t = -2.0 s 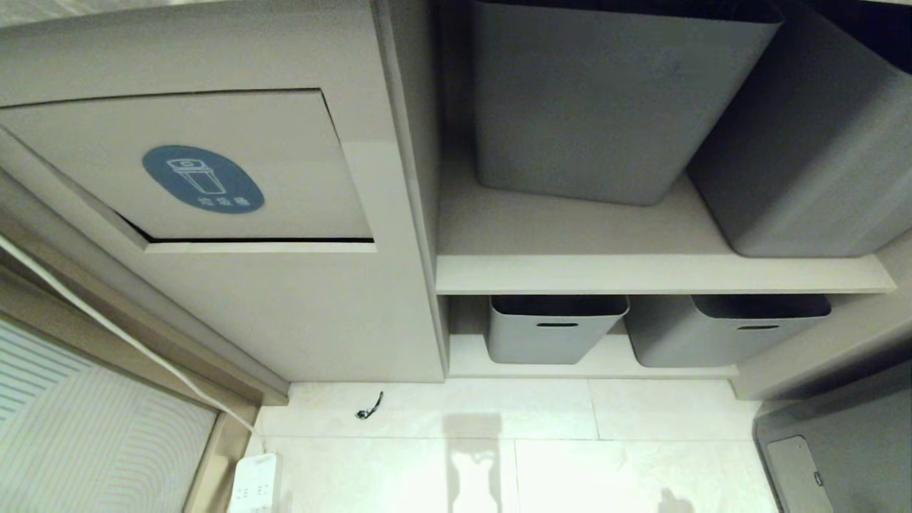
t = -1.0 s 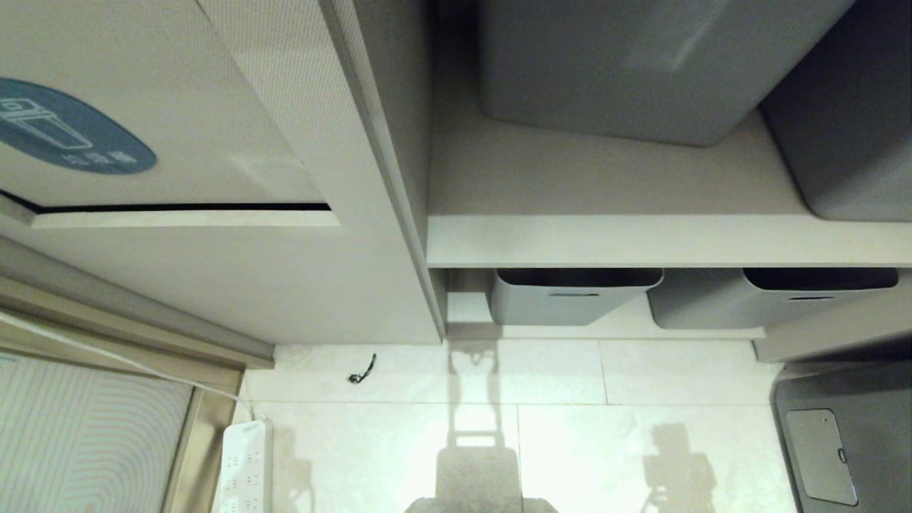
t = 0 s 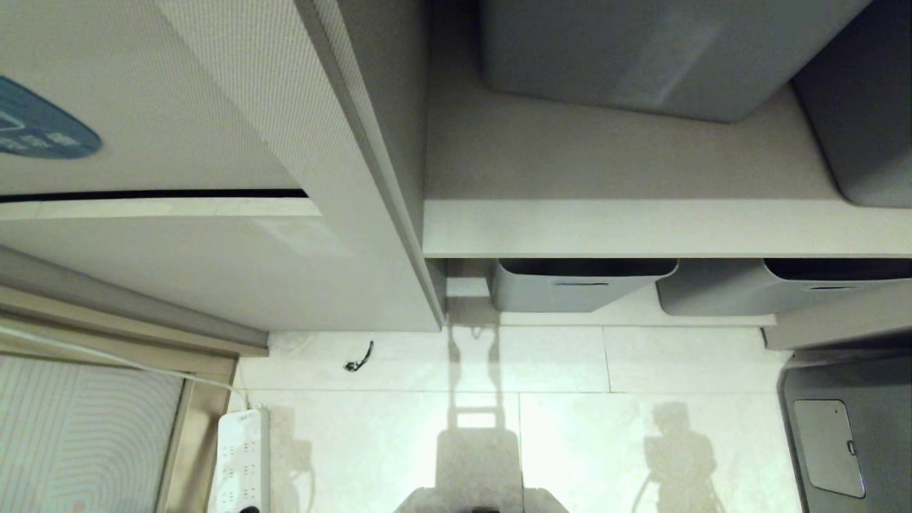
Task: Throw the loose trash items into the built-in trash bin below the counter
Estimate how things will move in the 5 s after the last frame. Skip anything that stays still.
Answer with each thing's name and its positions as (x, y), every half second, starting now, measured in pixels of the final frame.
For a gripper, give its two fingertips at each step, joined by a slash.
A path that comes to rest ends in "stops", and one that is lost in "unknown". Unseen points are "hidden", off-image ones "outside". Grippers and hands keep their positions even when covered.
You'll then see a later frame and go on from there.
small dark wrapper strip: (361, 358) (364, 330) stops
robot's left gripper: outside outside outside (109, 505)/(112, 505) (220, 475)/(222, 475) (266, 444)/(267, 443) (295, 398)/(296, 397) (318, 387)/(319, 387) (334, 361)/(335, 361) (334, 347)/(335, 347) (329, 344)/(330, 344)

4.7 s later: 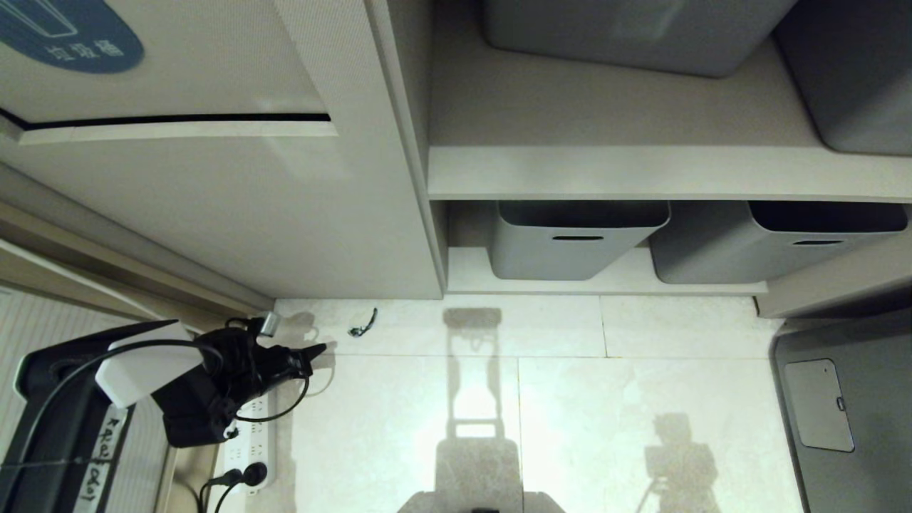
robot's left gripper: (335, 346)/(336, 346) (324, 341)/(325, 341) (323, 347)/(323, 347) (349, 344)/(350, 344) (350, 344)/(351, 344) (330, 346)/(331, 346) (186, 380)/(188, 380) outside outside outside outside

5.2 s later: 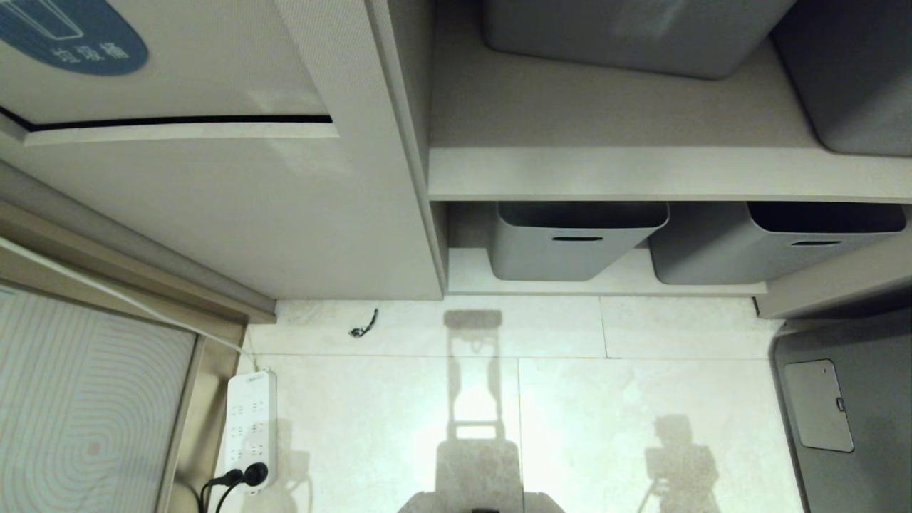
small dark wrapper strip: (365, 325) (365, 325) (365, 325) (365, 325) (365, 325) (311, 353) (270, 378) (266, 382) stops
robot's left gripper: outside outside outside outside outside outside outside outside outside outside (117, 419)/(119, 418)

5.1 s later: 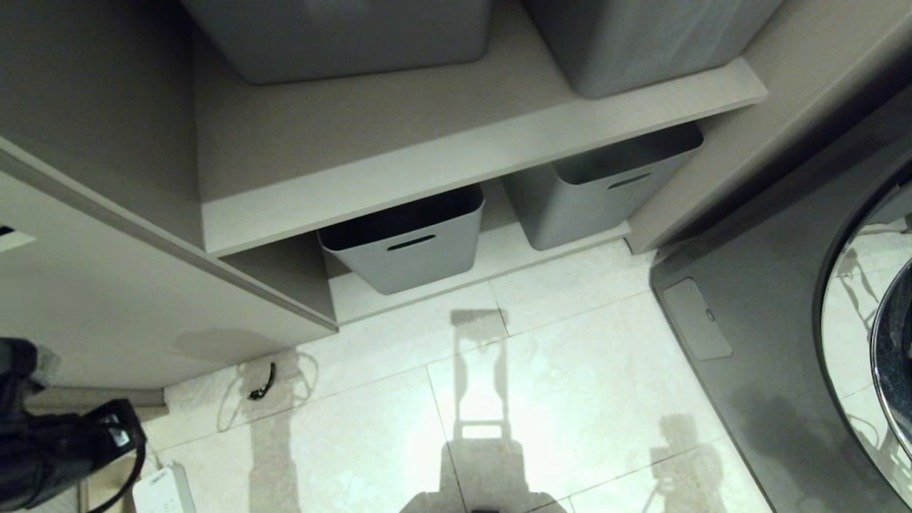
robot's left gripper: (139, 432)/(142, 431) (172, 482)/(174, 481) (205, 458)/(206, 457) (234, 455)/(235, 455) (247, 437)/(247, 437) (255, 425)/(256, 426) (260, 417)/(273, 420) (256, 402)/(285, 408) (248, 391)/(285, 398) (252, 391)/(291, 398) (265, 390)/(286, 394)

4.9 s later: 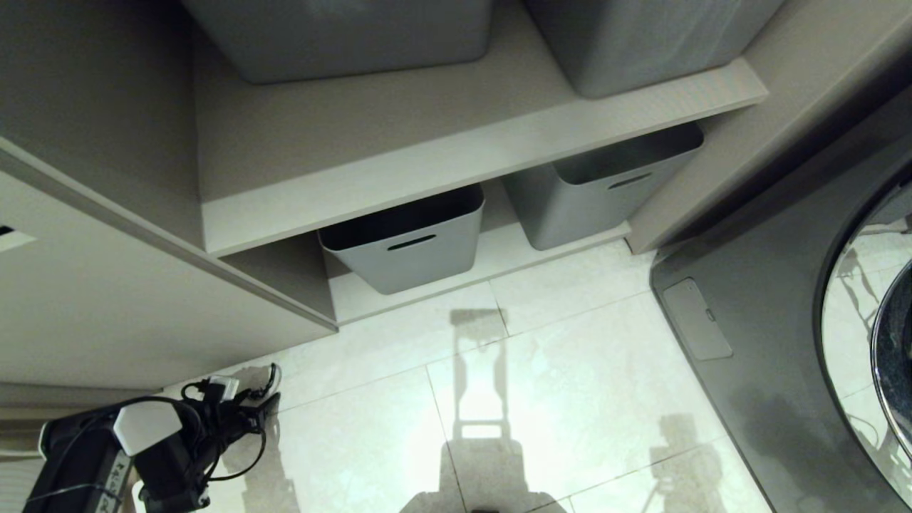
small dark wrapper strip: (265, 383) (255, 385) (245, 386) (206, 410) (166, 434) (140, 444) (204, 383) (196, 361) hidden hidden hidden
robot's left gripper: (262, 390)/(288, 395) (270, 395)/(271, 395) (255, 400)/(256, 400) (223, 408)/(224, 408) (178, 456)/(180, 455) (143, 476)/(144, 476) (203, 418)/(205, 419) (199, 391)/(201, 393) outside outside outside

